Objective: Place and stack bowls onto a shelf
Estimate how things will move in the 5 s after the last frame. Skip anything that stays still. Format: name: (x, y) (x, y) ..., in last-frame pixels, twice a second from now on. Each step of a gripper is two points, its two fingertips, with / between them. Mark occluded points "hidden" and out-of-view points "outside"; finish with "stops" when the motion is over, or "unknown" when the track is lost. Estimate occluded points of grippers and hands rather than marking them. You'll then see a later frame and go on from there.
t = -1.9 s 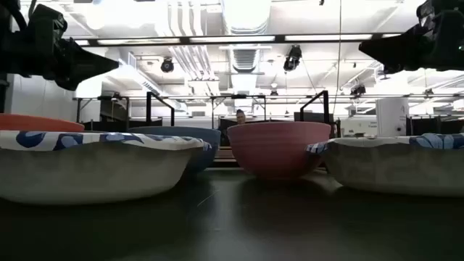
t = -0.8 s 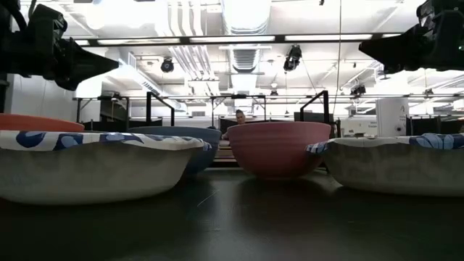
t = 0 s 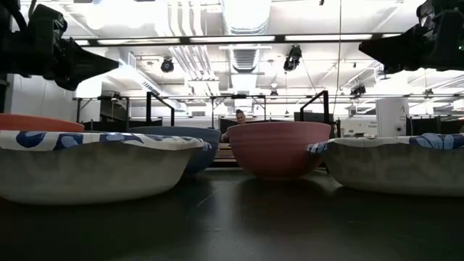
left gripper: (119, 65)/(117, 63) (119, 65)/(117, 63) (119, 65)/(117, 63) (119, 65)/(117, 63) (119, 65)/(117, 63) (119, 60)/(117, 58) (116, 43)/(114, 40) (114, 31)/(112, 28) outside outside outside
right gripper: (359, 48)/(360, 46) (359, 48)/(360, 46) (359, 48)/(360, 46) (359, 48)/(360, 46) (359, 48)/(360, 46) (359, 37)/(363, 31) (338, 33)/(340, 27) (317, 34)/(319, 31) (314, 47)/(317, 45) (336, 84)/(346, 80) (358, 121)/(374, 115)

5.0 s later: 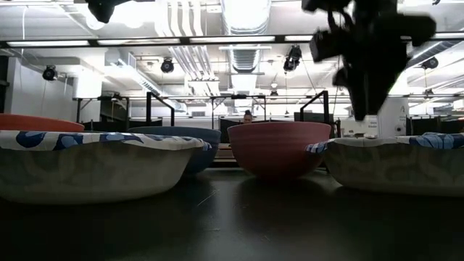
white paper bowl with blue pattern: (413, 165) (413, 165) (407, 165) (395, 116) (292, 85) (242, 91) (244, 127) (220, 140) stops
right gripper: (358, 121)/(374, 115) (355, 149)/(367, 146) (352, 149)/(356, 149) (342, 96)/(347, 96) (287, 67)/(291, 68) (262, 73)/(265, 74) (261, 115)/(264, 116) (256, 120)/(265, 120) (278, 125)/(283, 126) (278, 136)/(282, 136) (274, 140)/(279, 140)

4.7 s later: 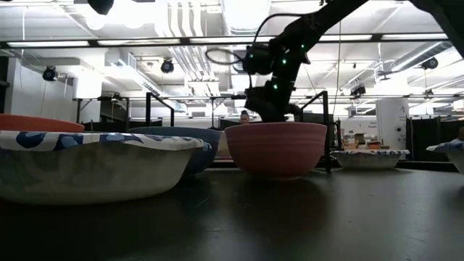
white paper bowl with blue pattern: (219, 140) (218, 140) (218, 140) (217, 140) (212, 141) (208, 141) (204, 141) (201, 141) stops
left gripper: outside outside outside outside outside outside outside outside (133, 116)/(138, 115) (144, 129)/(152, 128) (145, 146)/(155, 145)
right gripper: (272, 141)/(276, 141) (276, 139)/(280, 139) (280, 137)/(285, 137) (280, 134)/(285, 134) (264, 131)/(268, 132) (248, 128)/(252, 130) (242, 120)/(245, 122) (273, 91)/(275, 94) (303, 62)/(306, 65) (315, 54)/(318, 58) (317, 54)/(319, 57)

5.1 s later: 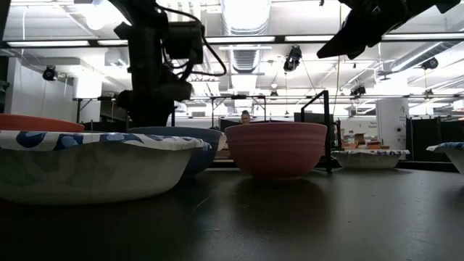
blue plastic bowl: (173, 151) (202, 131) (231, 111) (260, 91) (273, 113) (277, 125) (275, 134) (274, 138) stops
left gripper: (145, 150)/(155, 149) (177, 130)/(185, 128) (208, 109)/(214, 108) (240, 89)/(244, 87) (254, 111)/(257, 108) (259, 121)/(262, 119) (257, 127)/(262, 125) (250, 118)/(259, 116) (246, 89)/(253, 88) (234, 64)/(239, 60) (198, 50)/(202, 46)
right gripper: (317, 54)/(319, 57) (320, 55)/(322, 58) (323, 56)/(325, 59) (326, 57)/(328, 59) (329, 58)/(331, 61) (329, 59)/(331, 62) (329, 59)/(332, 62) (330, 61)/(332, 64) (332, 73)/(335, 76) (330, 86)/(333, 89) (312, 87)/(315, 89)

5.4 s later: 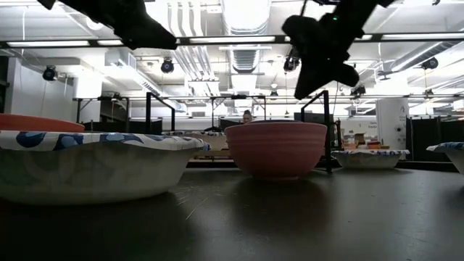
pink plastic bowl: (276, 149) (276, 149) (276, 149) (267, 143) (257, 129) (262, 119) (267, 109) (270, 109) (270, 124) (270, 129) (270, 129)
right gripper: (295, 97)/(299, 99) (290, 115)/(303, 118) (299, 139)/(315, 140) (298, 135)/(303, 136) (288, 118)/(292, 119) (288, 111)/(292, 112) (288, 104)/(292, 104) (286, 102)/(290, 103) (281, 110)/(288, 111) (272, 95)/(278, 97) (268, 96)/(271, 97)

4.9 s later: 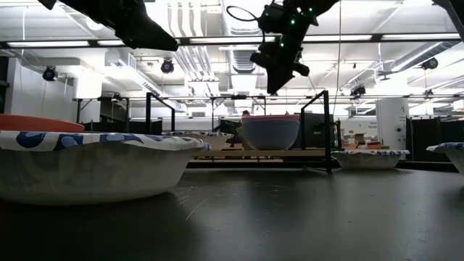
left gripper: (176, 51)/(178, 47) (176, 51)/(178, 47) (176, 51)/(178, 47) (175, 53)/(178, 48) (174, 54)/(178, 47) (160, 87)/(170, 79) (131, 104)/(145, 103) (129, 108)/(135, 107) (123, 145)/(133, 142) (126, 156)/(134, 154) (129, 154)/(133, 153)
right gripper: (269, 93)/(273, 94) (263, 108)/(266, 109) (270, 122)/(273, 123) (263, 94)/(266, 96) (280, 86)/(283, 88) (308, 96)/(311, 99) (315, 92)/(318, 96) (319, 99)/(321, 102) (320, 101)/(322, 104) stops

